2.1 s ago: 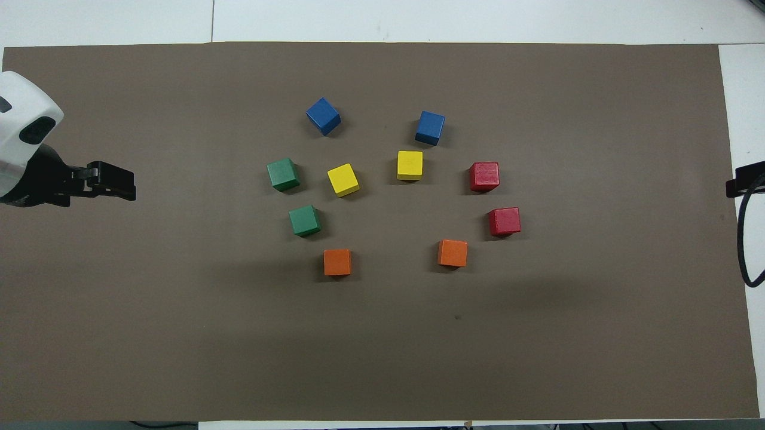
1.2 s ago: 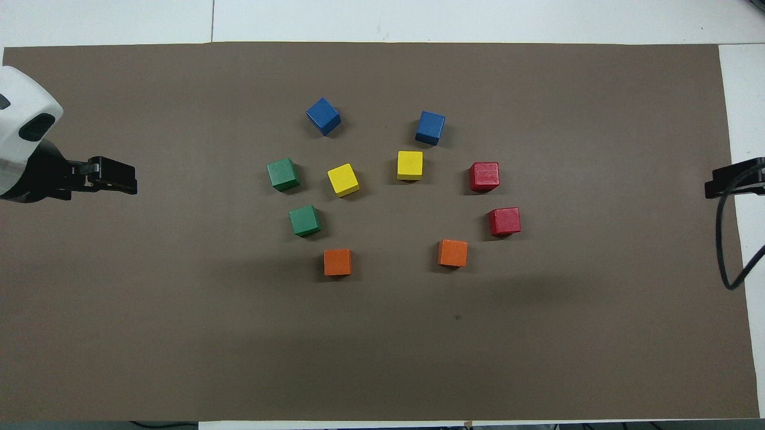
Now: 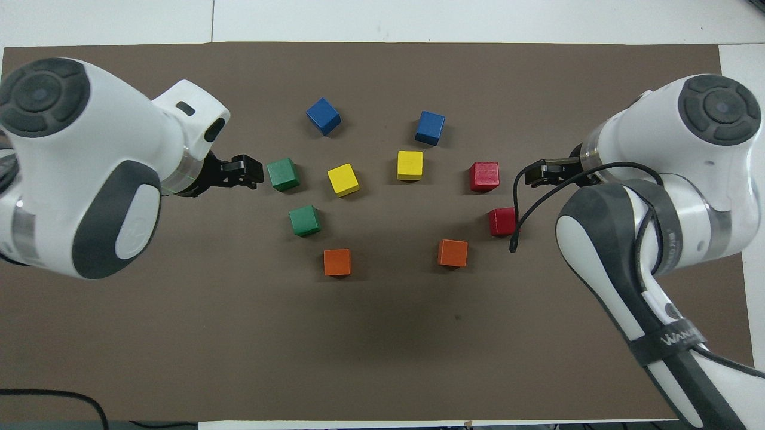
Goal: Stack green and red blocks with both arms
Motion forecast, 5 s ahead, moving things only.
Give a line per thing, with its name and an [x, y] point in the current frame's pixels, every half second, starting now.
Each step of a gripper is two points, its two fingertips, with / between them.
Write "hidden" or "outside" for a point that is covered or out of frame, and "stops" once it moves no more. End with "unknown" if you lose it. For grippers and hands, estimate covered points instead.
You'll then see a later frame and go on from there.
green block: [305, 221] [305, 221] [305, 221] [305, 221] [305, 221] [305, 221] [305, 221] [294, 217] [242, 202] [158, 184] [142, 179]
red block: [504, 221] [504, 221] [504, 221] [504, 221] [504, 221] [504, 221] [504, 221] [507, 220] [534, 212] [608, 191] [611, 184]
robot's left gripper: [249, 181]/[194, 189] [304, 189]/[258, 199] [325, 207]/[283, 220] [325, 207]/[284, 222] [325, 210]/[284, 224] [325, 213]/[285, 226] [325, 213]/[285, 226] [316, 217]/[293, 225] [251, 198]/[224, 203] [169, 182]/[142, 184] [155, 178]/[130, 180]
robot's right gripper: [587, 180]/[536, 180] [551, 179]/[504, 181] [537, 192]/[492, 195] [531, 198]/[487, 201] [532, 209]/[489, 212] [525, 215]/[483, 218] [526, 217]/[484, 220] [518, 223]/[491, 225] [539, 209]/[514, 210] [627, 192]/[601, 193] [623, 188]/[599, 189]

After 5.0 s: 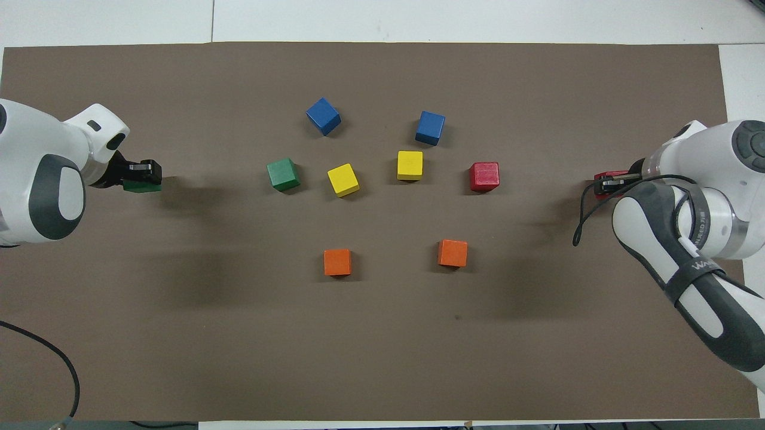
robot's left gripper: [155, 177]/[130, 180] [162, 182]/[138, 184] [165, 185]/[141, 186] [165, 187]/[141, 188] [169, 186]/[136, 187] [163, 162]/[119, 164] [237, 141]/[193, 153] [291, 152]/[249, 168] [297, 157]/[256, 173] [300, 163]/[260, 175] [301, 169]/[262, 180]
robot's right gripper: [624, 188]/[599, 189] [623, 183]/[599, 185] [624, 183]/[599, 185] [633, 179]/[591, 182] [641, 150]/[593, 157] [574, 137]/[525, 143] [532, 147]/[485, 153] [520, 143]/[473, 148] [525, 154]/[481, 158] [515, 165]/[473, 169] [503, 169]/[461, 172]

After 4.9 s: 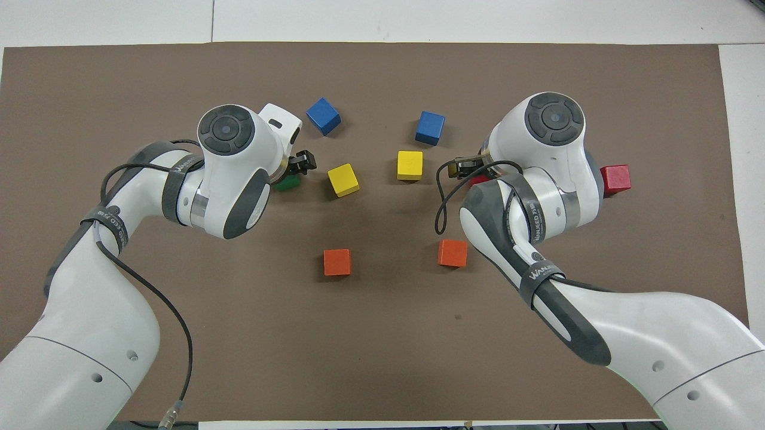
green block: [283, 174] [283, 174] [281, 174] [253, 173] [167, 168] [130, 173] [124, 174] [129, 175] stops
red block: [484, 176] [484, 176] [484, 176] [484, 176] [490, 173] [535, 159] [621, 152] [630, 167] [630, 171] stops
robot's left gripper: [301, 168]/[261, 179] [302, 170]/[262, 181] [299, 170]/[266, 180] [273, 169]/[249, 175] [178, 166]/[149, 170] [146, 174]/[119, 175] [142, 176]/[115, 176] [148, 175]/[122, 176] stops
robot's right gripper: [503, 169]/[461, 172] [509, 171]/[467, 174] [507, 175]/[466, 177] [507, 176]/[467, 178] [499, 177]/[475, 178] [551, 150]/[524, 150] [635, 151]/[607, 153] [650, 174]/[623, 175] [647, 174]/[620, 175] [644, 172]/[618, 174] [640, 171]/[614, 173]

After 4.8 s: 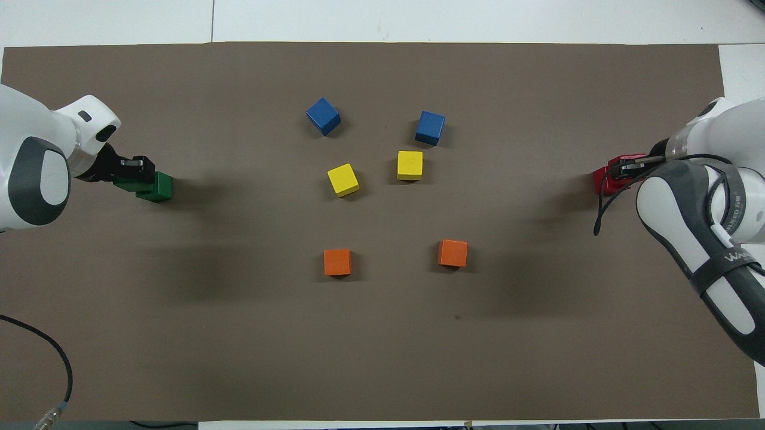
robot's left gripper: [148, 177]/[123, 178] [152, 179]/[126, 181] [154, 176]/[126, 178] [162, 180]/[119, 183] [136, 169]/[88, 172] [102, 190]/[48, 194] [66, 215]/[5, 221] [63, 216]/[0, 222] [81, 211]/[19, 215] [97, 207]/[37, 209] [100, 207]/[39, 208]
robot's right gripper: [641, 172]/[615, 173] [637, 171]/[611, 173] [636, 173]/[610, 175] [636, 174]/[610, 176] [636, 174]/[610, 176] [639, 174]/[609, 176] [649, 173]/[605, 175] [658, 154]/[611, 158] [757, 161]/[690, 169] outside/[716, 190] outside/[722, 187]

